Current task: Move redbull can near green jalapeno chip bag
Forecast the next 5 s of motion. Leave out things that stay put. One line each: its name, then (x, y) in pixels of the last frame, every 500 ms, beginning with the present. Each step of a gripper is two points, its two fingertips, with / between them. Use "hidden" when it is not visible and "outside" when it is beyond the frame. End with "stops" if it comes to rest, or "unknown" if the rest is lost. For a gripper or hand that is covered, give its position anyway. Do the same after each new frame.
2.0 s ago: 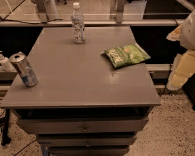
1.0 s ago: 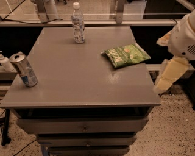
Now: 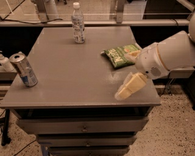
gripper with yellow fingers: (118, 97)/(126, 56) (115, 96)/(124, 54) (113, 94)/(123, 52) (98, 90)/(111, 50) (83, 87)/(97, 48) (67, 86)/(83, 48) (51, 84)/(69, 48) (37, 85)/(59, 49) (33, 91)/(55, 53) (28, 96)/(50, 57) (21, 98)/(44, 59)

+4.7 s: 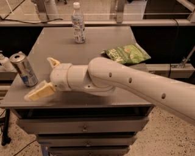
silver and blue Red Bull can: (24, 70) (24, 70) (24, 70) (24, 70) (23, 69) (26, 61) (32, 52) (42, 51) (71, 49) (93, 41) (107, 34)
gripper with yellow fingers: (27, 98)/(48, 59) (19, 97)/(42, 58) (11, 97)/(36, 58) (10, 86)/(28, 62) (13, 79)/(24, 63) (18, 69)/(28, 55) (25, 61)/(35, 47) (35, 60)/(45, 46) (63, 56)/(74, 44) (85, 48)/(96, 36) (100, 40)/(111, 30)

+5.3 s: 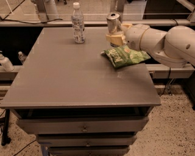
silver and blue Red Bull can: (115, 29) (121, 27) (127, 23) (130, 19) (128, 18) (126, 21) (125, 28) (124, 32) (122, 33) (122, 34) (122, 35)
gripper with yellow fingers: (107, 36)/(118, 26) (114, 33)/(125, 23) (119, 28)/(130, 20) (122, 23)/(133, 16) (120, 22)/(131, 16) (118, 24)/(129, 19) (118, 31)/(129, 27) (116, 35)/(127, 30) (116, 36)/(126, 31) (115, 37)/(126, 32) (115, 39)/(126, 32)

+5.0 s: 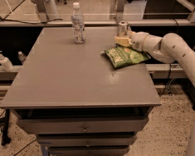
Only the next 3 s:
gripper with yellow fingers: (115, 39)/(126, 32) (114, 41)/(127, 32) (113, 42)/(129, 31) (114, 43)/(132, 30) (118, 43)/(139, 27) (133, 39)/(158, 22) (150, 35)/(182, 15)

